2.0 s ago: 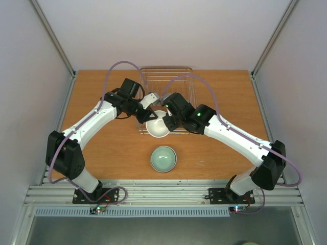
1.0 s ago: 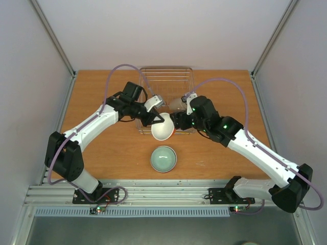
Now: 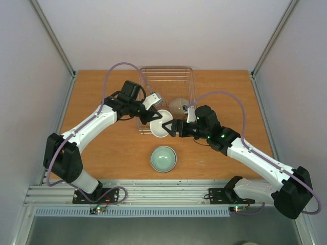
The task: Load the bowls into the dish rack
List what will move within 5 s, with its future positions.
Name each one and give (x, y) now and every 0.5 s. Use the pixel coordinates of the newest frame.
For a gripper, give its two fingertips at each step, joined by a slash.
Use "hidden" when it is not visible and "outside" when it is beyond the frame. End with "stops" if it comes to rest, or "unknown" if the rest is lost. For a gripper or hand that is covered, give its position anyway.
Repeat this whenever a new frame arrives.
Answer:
orange bowl with white interior: (161, 124) (162, 124) (163, 123) (169, 117) (172, 106) (173, 101) (172, 101) (170, 102) (167, 103) (164, 103) (163, 104)
beige bowl: (179, 108) (179, 108) (179, 108) (179, 108) hidden hidden hidden hidden (186, 106) stops
wire dish rack: (167, 100) (167, 100) (167, 100) (167, 100) (167, 100) (168, 100) (169, 100) (172, 100) stops
robot's left gripper: (164, 115)/(164, 116) (164, 116)/(165, 116) (165, 114)/(165, 115) (161, 109)/(165, 115) (147, 99)/(153, 105) (123, 99)/(123, 99) (137, 111)/(137, 111) (144, 116)/(144, 116) (146, 114)/(147, 115) (142, 106)/(144, 108) (138, 102)/(140, 103)
robot's right gripper: (161, 126)/(172, 118) (159, 128)/(168, 120) (161, 126)/(167, 120) (165, 119)/(173, 113) (165, 106)/(175, 99) (161, 102)/(171, 95) (160, 101)/(169, 94) (162, 102)/(171, 95) (161, 104)/(169, 96) (160, 105)/(167, 97) (159, 106)/(166, 98)

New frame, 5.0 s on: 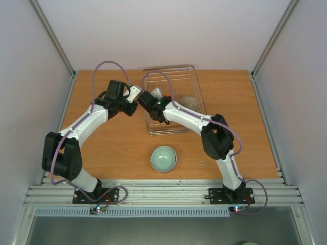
robot's left gripper: (138, 102)/(140, 103) (137, 102)/(139, 104) (138, 103)/(140, 104) (139, 104)/(140, 105) (146, 108)/(147, 110) (164, 133)/(165, 137) (160, 143)/(161, 147) (161, 151)/(161, 154) (159, 149)/(159, 152) stops
robot's right gripper: (160, 106)/(167, 98) (155, 109)/(164, 98) (153, 112)/(164, 98) (145, 111)/(157, 96) (159, 120)/(169, 109) (171, 130)/(182, 120) (175, 132)/(187, 122) (175, 134)/(187, 124) (173, 135)/(185, 124) stops

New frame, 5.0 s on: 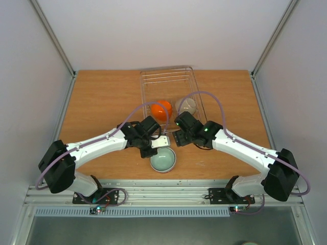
pale green bowl: (162, 158) (162, 158) (162, 158) (160, 160) (146, 167) (133, 170) stops
white bowl: (163, 159) (163, 159) (163, 159) (161, 161) (147, 170) (135, 174) stops
blue zigzag bowl with red patterned interior: hidden hidden hidden hidden (151, 173) (142, 181) stops
robot's left gripper: (159, 151)/(159, 151) (158, 149)/(159, 155) (158, 151)/(158, 156) (157, 152)/(158, 155) (158, 153)/(158, 153) (158, 153)/(158, 153) (157, 152)/(157, 152) (153, 144)/(154, 146) (137, 145)/(140, 152) (128, 151)/(132, 161) (128, 158)/(131, 166)
robot's right gripper: (172, 135)/(184, 125) (171, 136)/(183, 126) (171, 136)/(183, 126) (170, 136)/(182, 126) (170, 136)/(182, 126) (170, 136)/(182, 126) (170, 137)/(182, 126) (170, 138)/(182, 127) (169, 139)/(181, 129) (168, 140)/(179, 130) (167, 140)/(178, 130)

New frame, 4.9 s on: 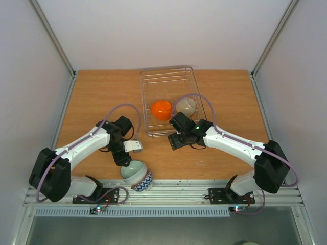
pale green bowl: (133, 170) (133, 170) (129, 175) (129, 174) (128, 166) (127, 159) (127, 152) (133, 141) (142, 131) (144, 131) (146, 131)
white bowl: (135, 174) (135, 174) (133, 177) (133, 176) (133, 170) (135, 165) (140, 158) (146, 155) stops
blue zigzag bowl with red patterned interior: (142, 181) (142, 181) (140, 180) (140, 180) (140, 182) (140, 183) (142, 187) (142, 191) stops
robot's left gripper: (128, 156)/(131, 165) (129, 162)/(131, 167) (130, 165)/(130, 165) (129, 163)/(129, 163) (125, 155)/(125, 155) (123, 151)/(123, 151) (121, 144)/(121, 144) (125, 131)/(125, 131) (136, 122)/(136, 122) (139, 122)/(139, 122) (139, 123)/(139, 123)
robot's right gripper: (167, 141)/(178, 130) (166, 140)/(178, 130) (167, 140)/(178, 129) (167, 139)/(178, 129) (167, 140)/(178, 129) (167, 141)/(178, 130) (167, 141)/(178, 130) (165, 138)/(176, 127) (154, 132)/(164, 117) (147, 140)/(154, 124) (146, 140)/(152, 125)

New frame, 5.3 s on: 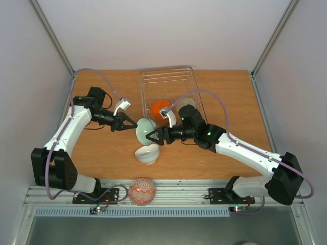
pale green bowl: (147, 132) (154, 125) (164, 109) (172, 89) (173, 84) (174, 83) stops
robot's left gripper: (138, 124)/(138, 124) (138, 124)/(139, 126) (132, 116)/(136, 121) (132, 119)/(137, 124) (132, 119)/(137, 124) (132, 120)/(137, 125) (132, 120)/(137, 125) (132, 120)/(137, 125) (132, 120)/(137, 125) (140, 134)/(144, 139) (138, 136)/(141, 142)
robot's right gripper: (145, 138)/(150, 127) (146, 137)/(152, 126) (153, 110)/(163, 100) (161, 88)/(172, 79) (168, 86)/(176, 77) (175, 81)/(182, 72) (176, 82)/(183, 72) (173, 86)/(182, 74) (166, 83)/(179, 71) (168, 79)/(182, 69) (161, 120)/(171, 109)

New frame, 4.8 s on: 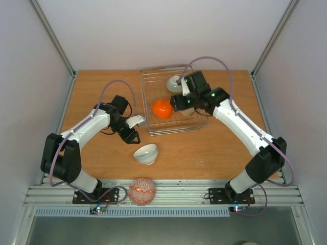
white bowl: (146, 154) (146, 154) (146, 154) (147, 157) (149, 160) (150, 159) (151, 156) (149, 154) (146, 152) (144, 150) (144, 145)
robot's left gripper: (138, 136)/(142, 141) (137, 135)/(141, 141) (138, 135)/(141, 141) (139, 135)/(142, 141) (139, 135)/(142, 141) (139, 135)/(142, 141) (140, 139)/(143, 145) (144, 147)/(145, 147) (144, 144)/(144, 145) (142, 139)/(142, 139) (143, 135)/(143, 135)
robot's right gripper: (167, 100)/(179, 90) (157, 136)/(166, 125) (148, 144)/(156, 135) (145, 147)/(153, 139) (147, 150)/(151, 145) (150, 149)/(150, 149) (154, 149)/(154, 149) (154, 143)/(154, 143) (150, 145)/(155, 139) (146, 143)/(155, 129) (143, 148)/(151, 135)

